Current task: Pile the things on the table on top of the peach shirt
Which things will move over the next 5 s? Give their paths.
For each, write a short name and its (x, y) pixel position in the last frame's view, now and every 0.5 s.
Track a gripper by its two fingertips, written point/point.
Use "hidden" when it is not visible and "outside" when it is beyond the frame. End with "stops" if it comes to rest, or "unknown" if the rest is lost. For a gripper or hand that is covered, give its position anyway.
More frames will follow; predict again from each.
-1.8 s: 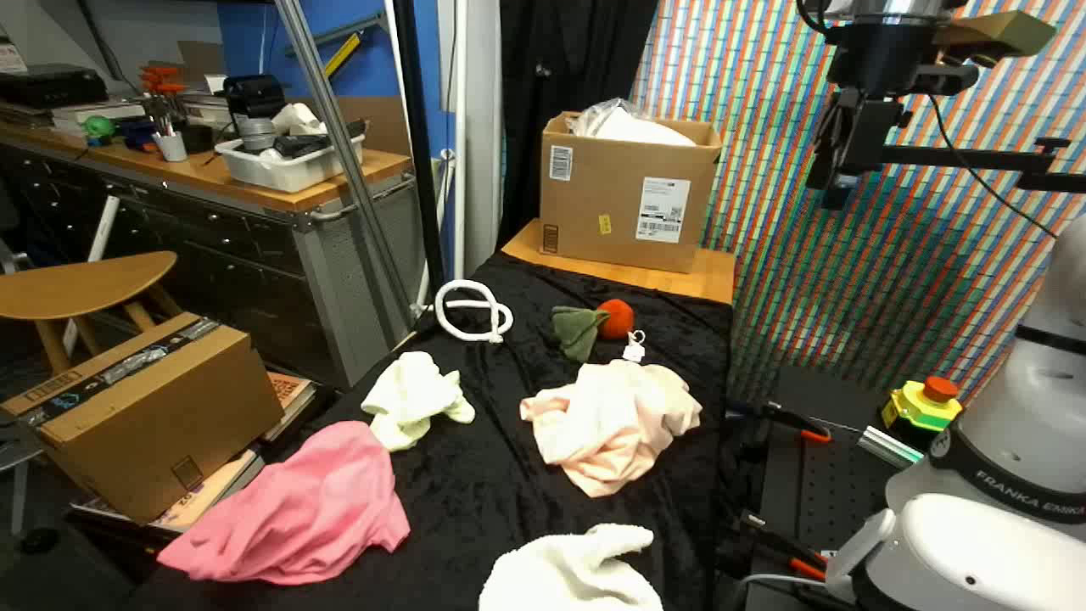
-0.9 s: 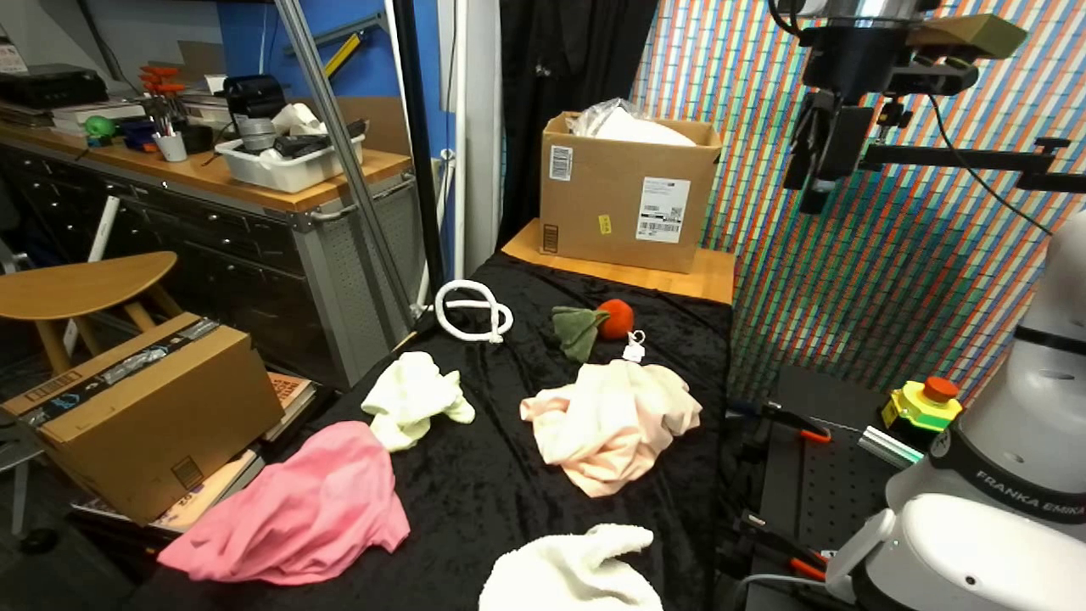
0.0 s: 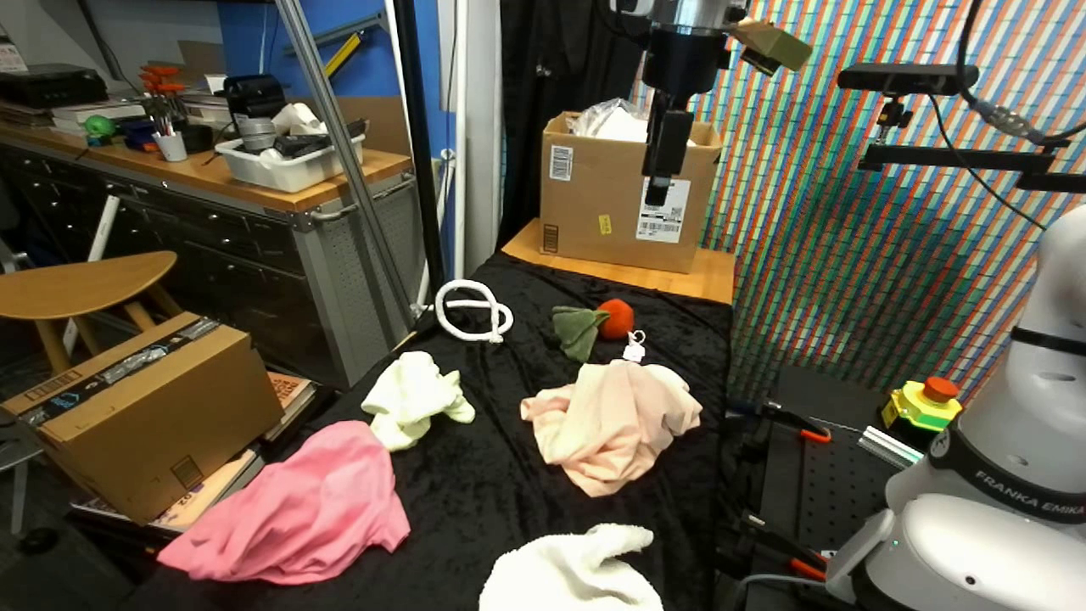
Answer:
gripper: (649, 174)/(654, 202) (597, 175)/(598, 203) (543, 197)/(538, 228) (507, 244)/(500, 276) (487, 273)/(474, 304) (489, 279)/(473, 309) (489, 270)/(471, 299) (489, 271)/(472, 300) (486, 282)/(478, 296) stops

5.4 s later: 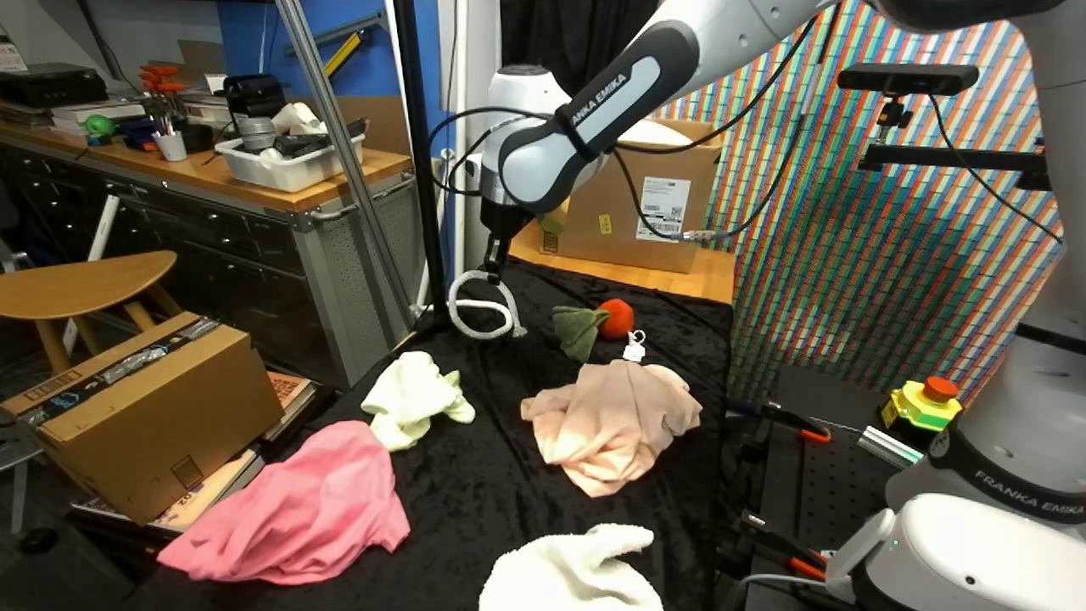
white rope: (485, 307) (510, 273) (551, 224) (591, 186) (619, 156) (641, 263) (638, 330) (621, 373) (606, 396) (604, 411) (604, 411)
gripper: (495, 279)/(494, 282) (535, 240)/(534, 243) (584, 147)/(584, 150) (658, 37)/(658, 39) (681, 32)/(681, 34) (678, 160)/(679, 163) (675, 262)/(677, 266) (626, 325)/(628, 329) (596, 342)/(597, 346) (593, 312)/(596, 335) (614, 276)/(609, 304)

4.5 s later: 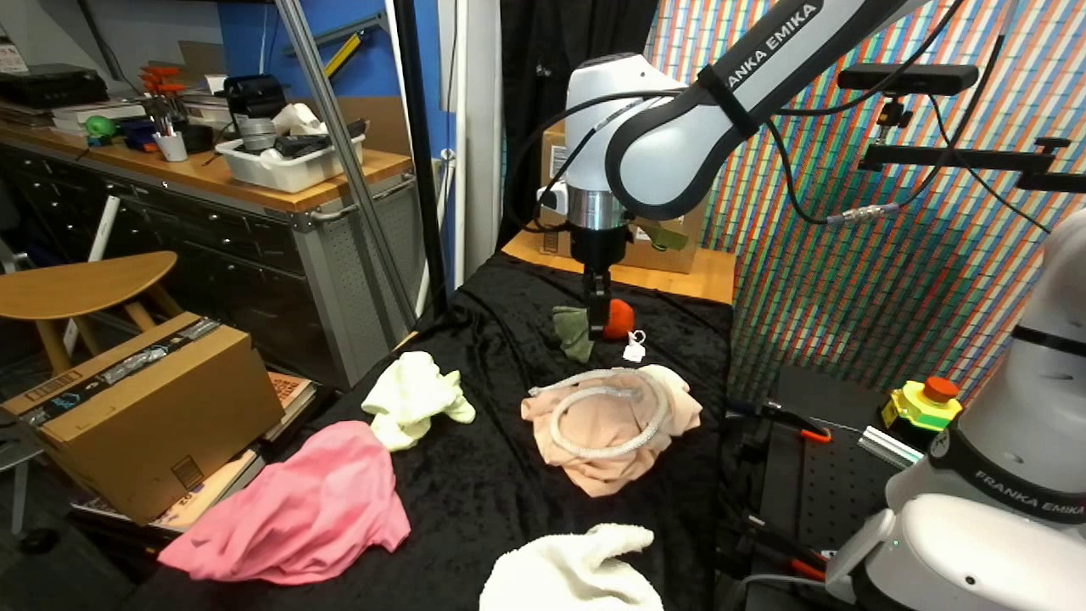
red plush radish with green leaves: (594, 328) (594, 328) (594, 328) (594, 328) (594, 328) (594, 327) (590, 325) (587, 323) (581, 339) (575, 357) (564, 369)
gripper: (593, 315)/(596, 337) (612, 277)/(608, 306) (618, 280)/(607, 305) (615, 296)/(600, 319) (621, 299)/(603, 323) (623, 306)/(607, 327) (615, 313)/(608, 321) (608, 311)/(604, 316) (600, 303)/(598, 309) (587, 330)/(586, 337) (586, 350)/(586, 359)

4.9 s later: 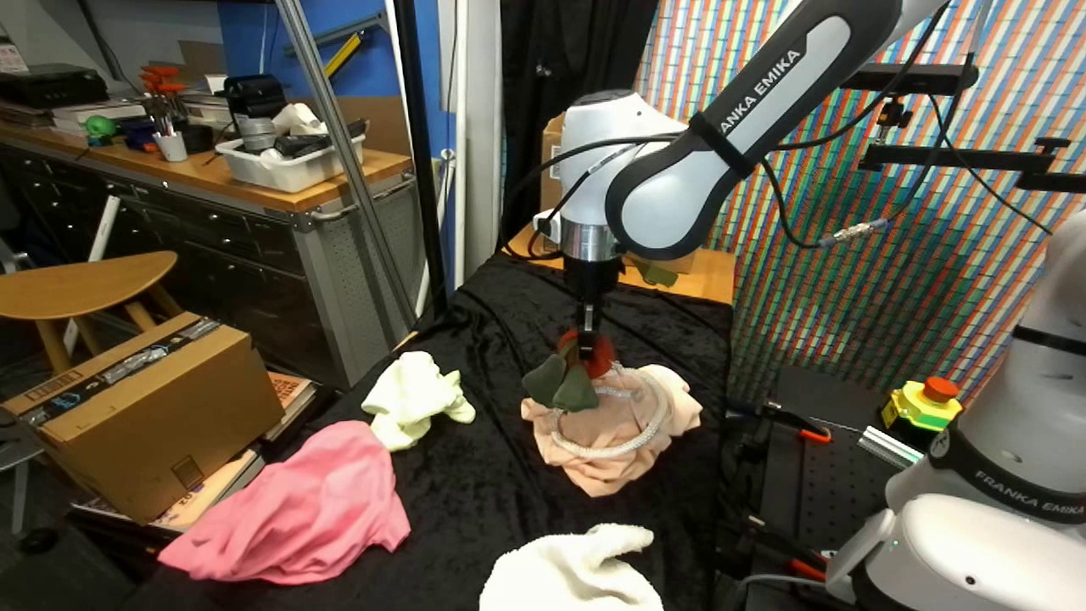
red plush radish with green leaves: (570, 370) (548, 366) (529, 363) stops
gripper: (586, 349)/(585, 356) (588, 342)/(588, 367) (588, 329)/(586, 365) (576, 317)/(574, 354) (540, 293)/(542, 333) (491, 281)/(501, 330) (428, 326)/(437, 387) (367, 382)/(370, 456) (330, 428)/(323, 506) (329, 439)/(314, 513) (336, 438)/(313, 503)

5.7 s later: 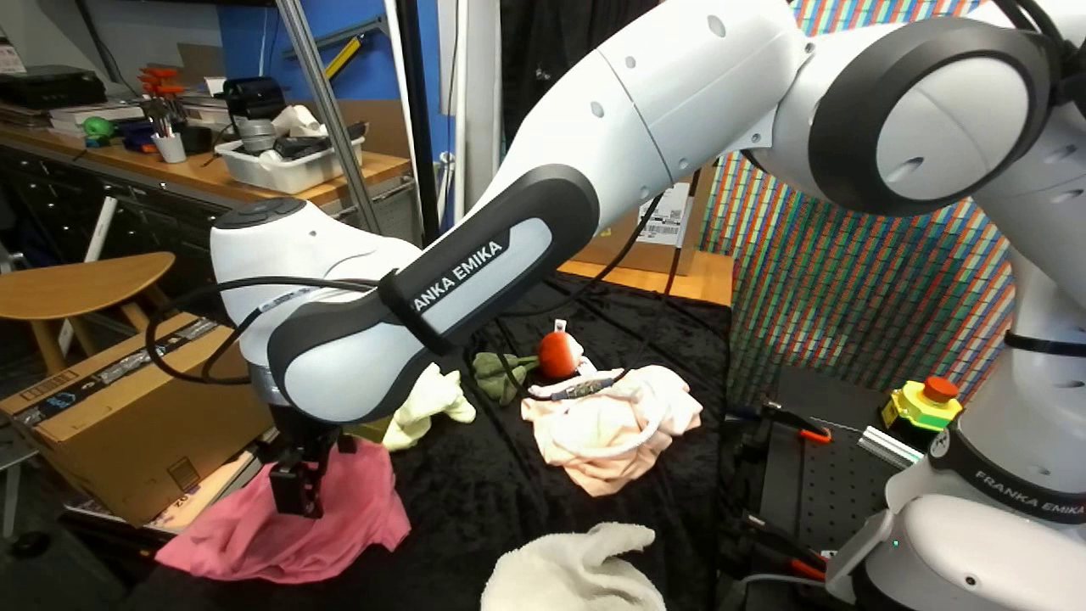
gripper: (347, 450)/(317, 509) (333, 461)/(300, 523) (313, 455)/(292, 524) (308, 414)/(293, 479) (320, 404)/(305, 466) (331, 429)/(315, 488) (339, 461)/(326, 518) (349, 454)/(337, 508) (355, 459)/(348, 497) (360, 482)/(359, 489) (332, 465)/(332, 466)

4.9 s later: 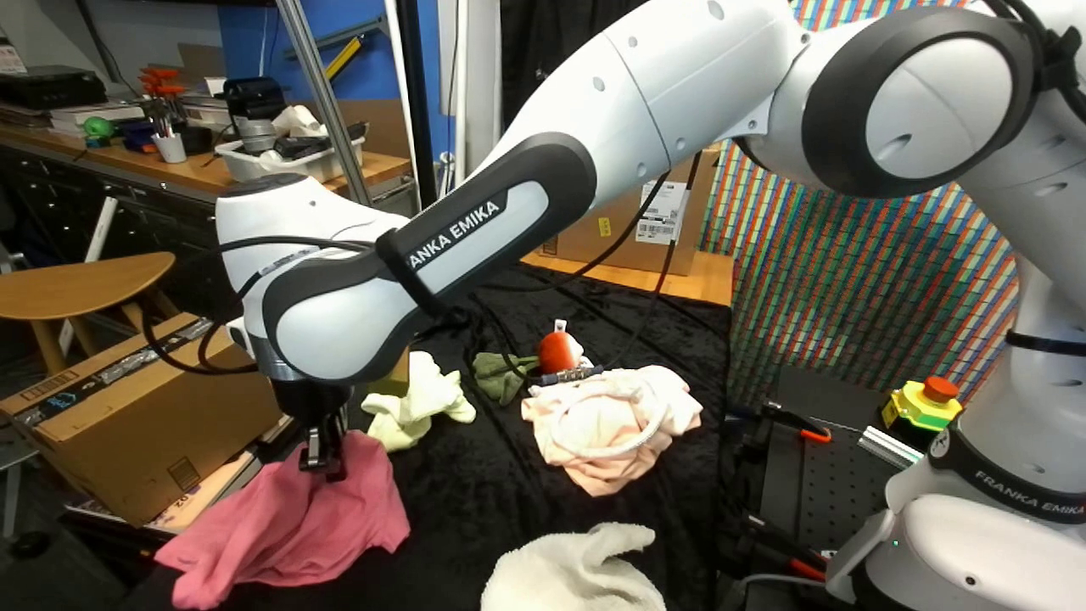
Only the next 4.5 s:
pink cloth: (295, 518) (310, 458) (324, 399) (429, 325) (522, 265) (581, 259) (595, 288) (588, 320) (575, 358) (575, 358)
gripper: (339, 473)/(339, 474) (315, 426)/(315, 427) (341, 316)/(341, 318) (436, 231)/(436, 232) (544, 143)/(544, 144) (602, 180)/(602, 181) (610, 224)/(610, 225) (610, 230)/(613, 239) (605, 221)/(614, 246) (577, 219)/(589, 248)

